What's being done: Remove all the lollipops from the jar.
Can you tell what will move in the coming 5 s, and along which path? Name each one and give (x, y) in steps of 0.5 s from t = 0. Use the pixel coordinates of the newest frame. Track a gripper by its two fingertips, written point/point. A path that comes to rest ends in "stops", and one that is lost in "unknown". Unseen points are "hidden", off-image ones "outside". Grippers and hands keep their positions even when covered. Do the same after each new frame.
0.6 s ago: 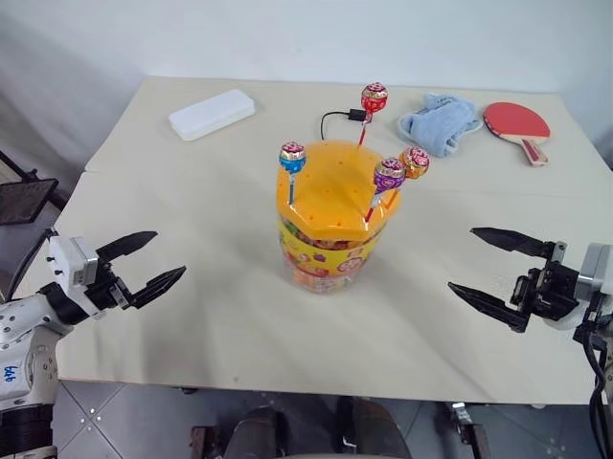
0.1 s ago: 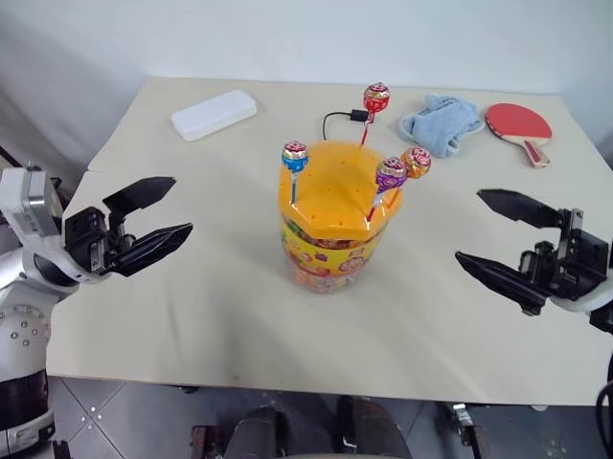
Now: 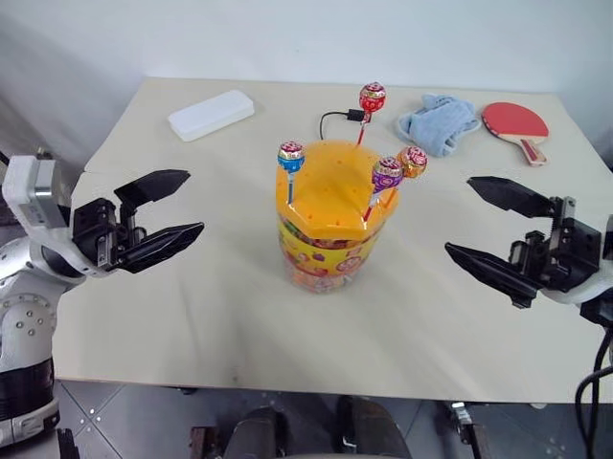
blue lollipop: (290, 170) (295, 169) (300, 168) (203, 172) (136, 238) (154, 273) (161, 279) (162, 279) (167, 275) stops
orange lollipop: (406, 173) (413, 174) (419, 175) (409, 172) (410, 173) (415, 174) (404, 172) (402, 170) (427, 169) (533, 170) (503, 267)
purple lollipop: (382, 186) (389, 187) (395, 189) (390, 188) (389, 188) (393, 189) (384, 189) (382, 188) (391, 187) (413, 185) (407, 183)
red lollipop: (370, 110) (377, 110) (384, 110) (368, 109) (368, 110) (371, 112) (360, 111) (359, 110) (366, 110) (370, 110) (362, 109)
left gripper: (190, 173)/(204, 224) (245, 176)/(254, 207) (301, 179)/(304, 190) (217, 181)/(219, 185) (144, 247)/(147, 250) (129, 271)/(141, 281) (164, 214)/(178, 249) (206, 187)/(217, 234) (216, 193)/(227, 241) (222, 197)/(232, 249) (224, 210)/(231, 261)
right gripper: (466, 180)/(444, 245) (490, 198)/(464, 268) (513, 217)/(483, 291) (481, 214)/(460, 293) (445, 229)/(435, 305) (456, 228)/(443, 295) (453, 189)/(433, 245) (415, 183)/(401, 215) (407, 192)/(402, 198) (509, 186)/(508, 189) (507, 277)/(504, 282)

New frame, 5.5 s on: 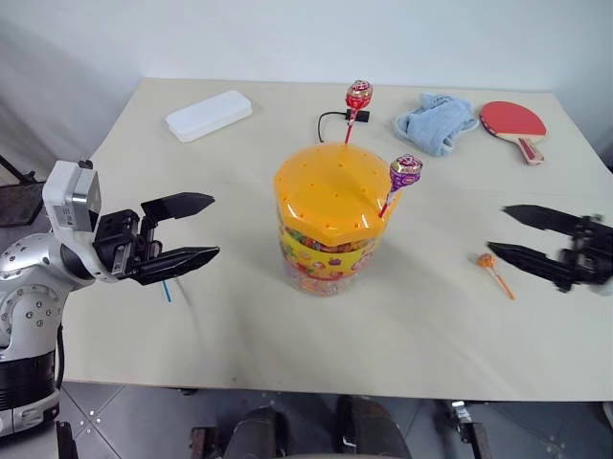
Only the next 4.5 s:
purple lollipop: (400, 183) (412, 185) (449, 201) (551, 250) (550, 266) (544, 273) (551, 278) (548, 276) (547, 274) (542, 271)
red lollipop: (356, 108) (367, 108) (360, 106) (353, 106) (350, 106) (352, 106) (367, 105) (405, 115) (547, 198) (542, 278)
left gripper: (215, 199)/(220, 249) (222, 196)/(226, 246) (228, 202)/(231, 254) (239, 215)/(240, 270) (227, 191)/(236, 241) (212, 163)/(228, 209) (198, 167)/(217, 207) (208, 177)/(224, 222) (245, 219)/(246, 273) (243, 223)/(245, 276)
right gripper: (501, 208)/(487, 243) (397, 178)/(385, 213) (433, 209)/(430, 215) (546, 252)/(543, 257) (521, 201)/(508, 219) (463, 134)/(441, 164) (361, 112)/(345, 129) (390, 122)/(388, 126) (542, 200)/(540, 204) (544, 280)/(541, 285)

